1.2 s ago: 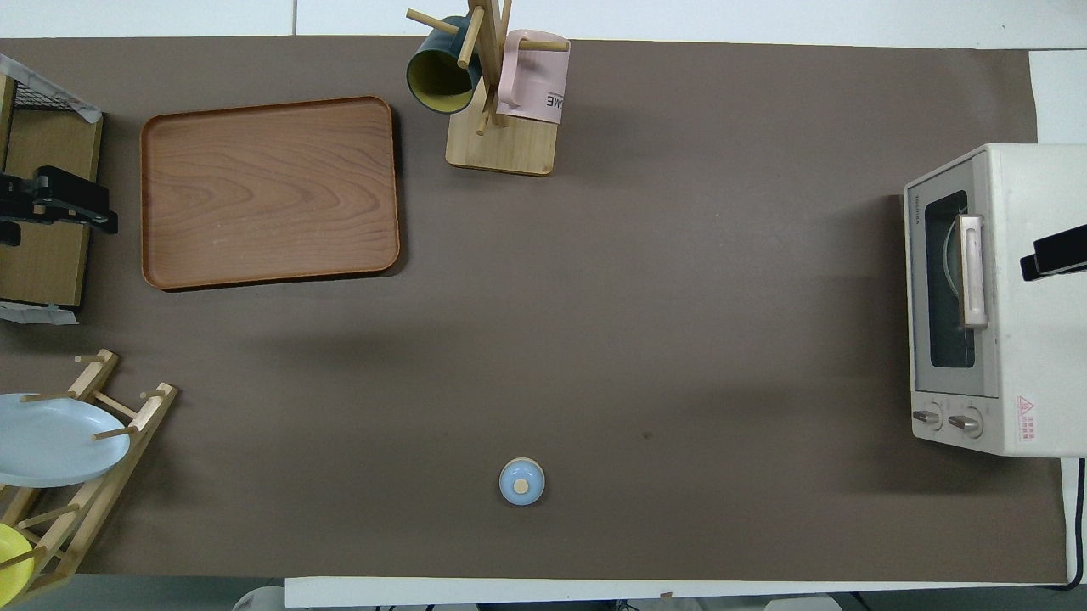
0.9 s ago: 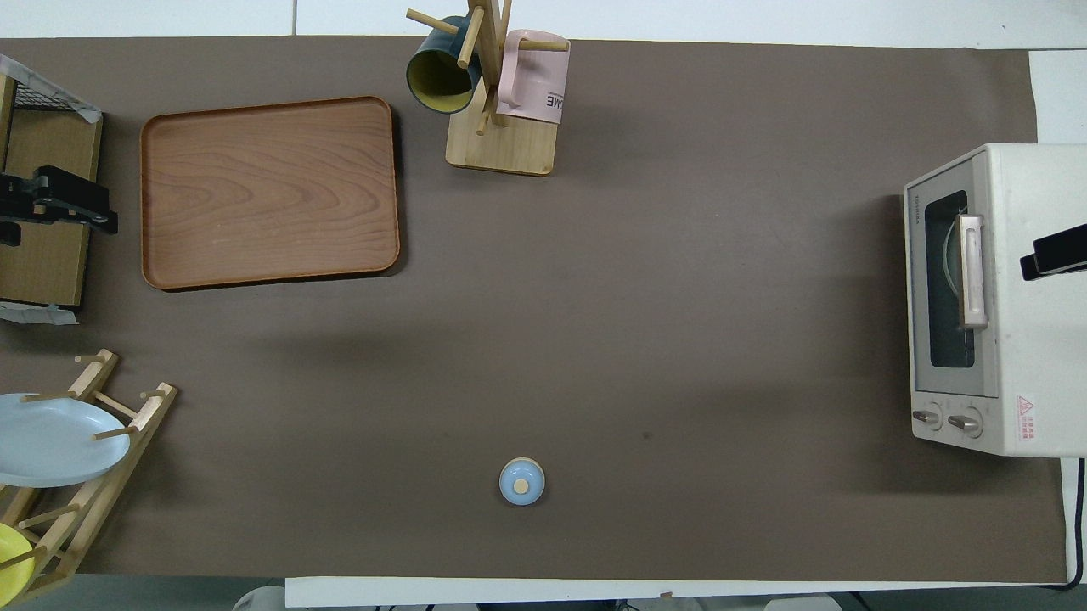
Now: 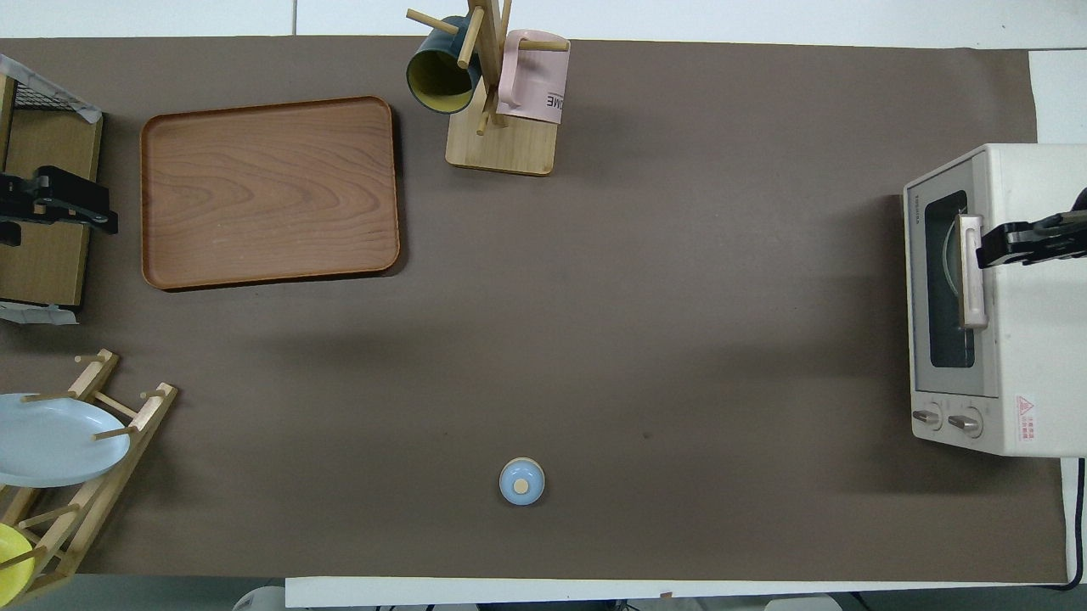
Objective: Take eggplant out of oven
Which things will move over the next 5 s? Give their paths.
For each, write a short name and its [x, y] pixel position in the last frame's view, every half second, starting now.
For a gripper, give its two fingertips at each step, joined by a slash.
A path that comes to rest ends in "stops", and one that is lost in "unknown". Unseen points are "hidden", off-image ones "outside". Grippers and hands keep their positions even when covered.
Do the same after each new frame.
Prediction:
toaster oven door: [949, 275] [949, 275] [948, 275] [889, 280] [867, 285] [856, 288] stops
light green plate: [961, 265] [961, 265] [961, 265] hidden hidden [961, 265] hidden hidden hidden [603, 285] [532, 300]
dark purple eggplant: hidden hidden hidden hidden hidden hidden hidden hidden hidden [613, 273] [544, 296]
robot's right gripper: [1032, 253]/[992, 257] [988, 258]/[988, 258] [981, 262]/[980, 262] [844, 252]/[843, 253] [793, 251]/[793, 251] [815, 243]/[791, 245] [910, 258]/[864, 261] [894, 267]/[877, 269] [796, 260]/[793, 261] [548, 277]/[547, 277] [471, 284]/[459, 282]

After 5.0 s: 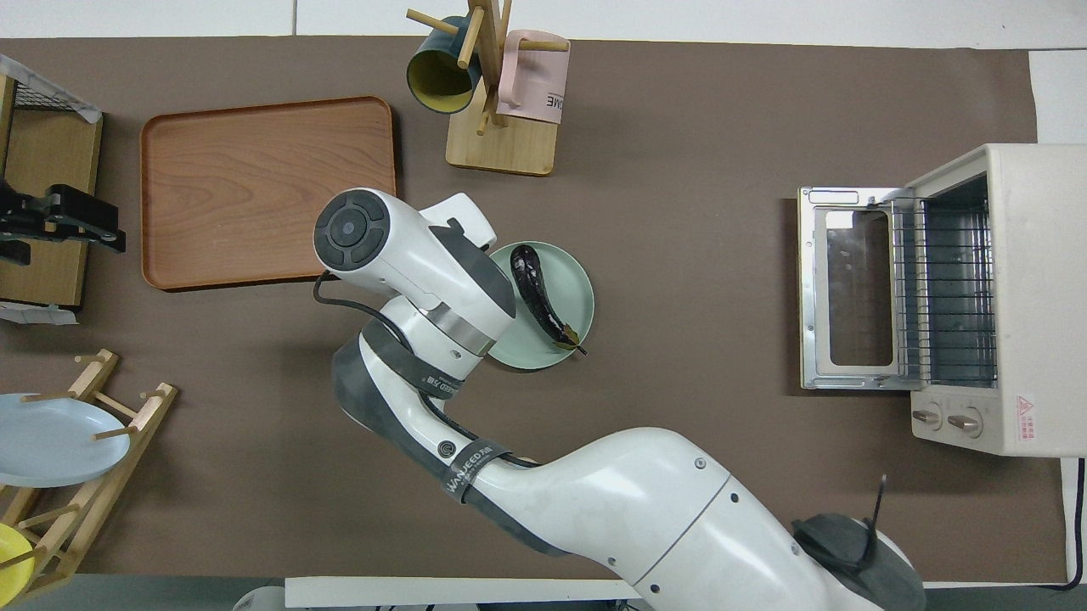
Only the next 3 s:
toaster oven door: [856, 289] [856, 289] [856, 289] [859, 288] [898, 281] [949, 275] [949, 275]
dark purple eggplant: [540, 297] [540, 297] [540, 297] [526, 289] [408, 239] [285, 198] [285, 199]
robot's left gripper: [115, 240]/[26, 252] [368, 250]/[302, 273] [561, 273]/[504, 294] [540, 273]/[516, 281] [398, 205]/[373, 209] [283, 171]/[255, 173] [246, 167]/[179, 175]
robot's right gripper: [470, 280]/[456, 278] [675, 207]/[648, 205] [781, 273]/[780, 273] [796, 278]/[795, 278] [861, 267]/[860, 268] [998, 270]/[963, 276] outside/[1042, 279]

